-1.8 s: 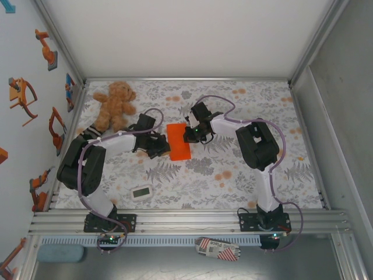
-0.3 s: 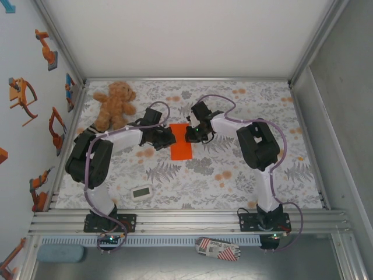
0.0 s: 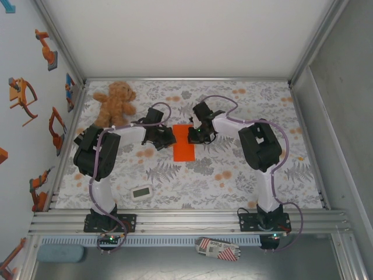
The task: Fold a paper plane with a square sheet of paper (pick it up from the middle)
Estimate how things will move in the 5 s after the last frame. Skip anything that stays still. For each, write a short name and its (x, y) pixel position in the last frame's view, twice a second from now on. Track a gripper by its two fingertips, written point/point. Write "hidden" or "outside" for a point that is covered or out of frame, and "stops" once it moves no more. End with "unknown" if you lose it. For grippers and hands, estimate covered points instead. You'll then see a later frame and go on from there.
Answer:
robot's right gripper: (190, 143)/(190, 143) (192, 140)/(200, 142) (196, 148)/(203, 152) (195, 149)/(200, 153) (193, 154)/(198, 158) (193, 157)/(196, 160) (191, 155)/(193, 156) (193, 156)/(193, 156) (195, 157)/(195, 157) (188, 151)/(188, 152) (183, 147)/(183, 147)

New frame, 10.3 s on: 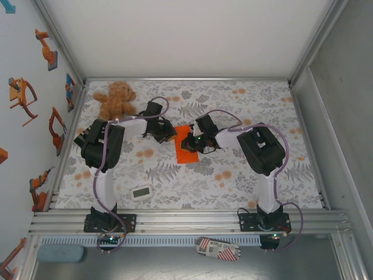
robot's left gripper: (176, 137)/(177, 136) (176, 137)/(177, 136) (169, 131)/(172, 128) (158, 137)/(163, 132) (172, 145)/(174, 144) (180, 152)/(180, 152) (183, 153)/(183, 153) (182, 154)/(182, 154) (181, 155)/(181, 155) (172, 139)/(174, 137) (179, 131)/(181, 129)

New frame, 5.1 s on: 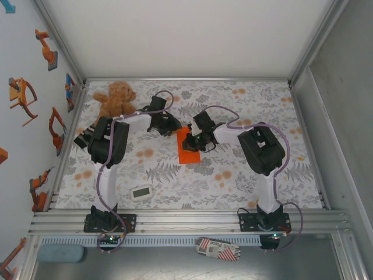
robot's left gripper: (179, 131)/(182, 129) (179, 131)/(181, 130) (179, 131)/(181, 129) (172, 138)/(177, 135) (178, 152)/(181, 150) (179, 153)/(182, 152) (180, 151)/(181, 151) (181, 151)/(181, 150) (181, 149)/(182, 149) stops
robot's right gripper: (182, 149)/(182, 149) (181, 147)/(181, 147) (181, 146)/(181, 146) (181, 145)/(182, 145) (181, 145)/(181, 145) (181, 145)/(181, 145) (183, 142)/(183, 142) (191, 147)/(195, 148) stops

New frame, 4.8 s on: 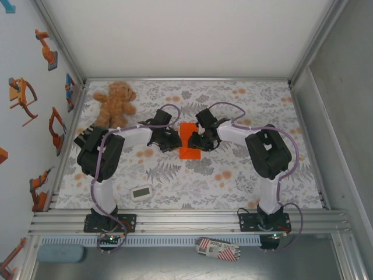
robot's left gripper: (180, 147)/(182, 147) (180, 148)/(182, 147) (180, 148)/(182, 147) (180, 148)/(181, 147) (180, 148)/(182, 147) (180, 148)/(182, 147) (175, 143)/(179, 142) (182, 150)/(182, 149) (184, 154)/(184, 154) (184, 154)/(184, 154) (176, 162)/(176, 162)
robot's right gripper: (190, 147)/(196, 149) (190, 147)/(196, 149) (190, 147)/(196, 148) (187, 140)/(189, 140) (186, 147)/(186, 147) stops

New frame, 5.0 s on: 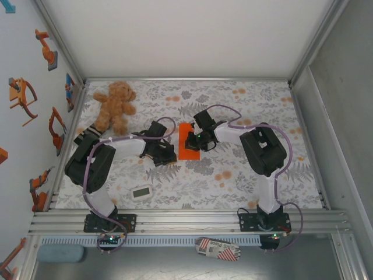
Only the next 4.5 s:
robot's left gripper: (176, 162)/(176, 162) (182, 152)/(182, 152) (182, 153)/(182, 153) (182, 153)/(182, 153) (182, 152)/(182, 152) (183, 145)/(185, 144) (184, 140)/(186, 139) (180, 142)/(182, 141) stops
robot's right gripper: (186, 148)/(186, 148) (185, 148)/(185, 148) (186, 146)/(186, 146) (186, 149)/(187, 149) (197, 136)/(197, 136) (204, 131)/(206, 132) (193, 140)/(195, 141) (192, 138)/(196, 141) (190, 140)/(193, 142) (189, 138)/(189, 138)

